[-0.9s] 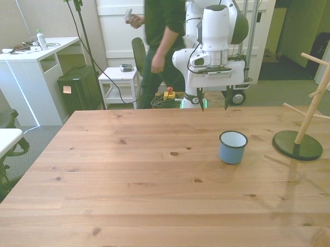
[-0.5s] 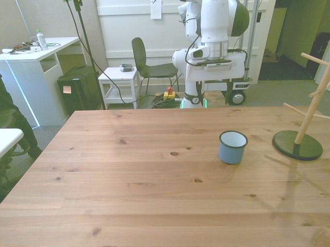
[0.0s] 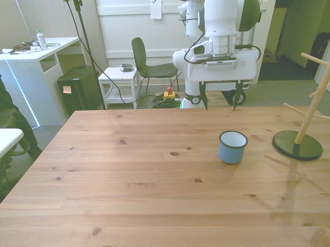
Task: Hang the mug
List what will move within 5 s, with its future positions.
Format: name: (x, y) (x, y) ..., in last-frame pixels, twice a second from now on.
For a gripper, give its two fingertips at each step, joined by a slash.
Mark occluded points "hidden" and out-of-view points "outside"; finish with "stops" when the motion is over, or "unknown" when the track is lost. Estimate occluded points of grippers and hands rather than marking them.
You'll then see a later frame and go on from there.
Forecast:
blue mug: (233, 147) (233, 147) (233, 147) (233, 147) (233, 147) (233, 147) (233, 148) (235, 140) (249, 116) (256, 96) (265, 80)
robot gripper: (207, 110)/(234, 111) (205, 126)/(232, 127) (203, 136)/(230, 138) (207, 140)/(230, 142) (214, 144)/(227, 144) (218, 144)/(225, 144) (219, 143)/(223, 142) (222, 135)/(225, 134) (235, 109)/(238, 108) (245, 87)/(249, 86) (255, 71)/(258, 70)

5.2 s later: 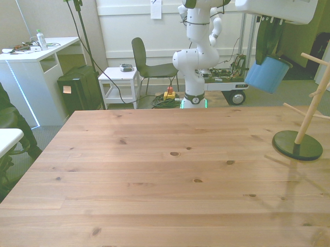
blue mug: (268, 74) (291, 78) (303, 85) (315, 92) (320, 94) (320, 95) (319, 96) (322, 98) (326, 100) (329, 101) (329, 100)
robot gripper: (258, 65)/(262, 64) (286, 71)/(288, 70) (301, 78)/(303, 77) (317, 86)/(318, 84) (322, 87)/(323, 86) (321, 88)/(323, 86) (320, 89)/(322, 88) outside outside outside outside

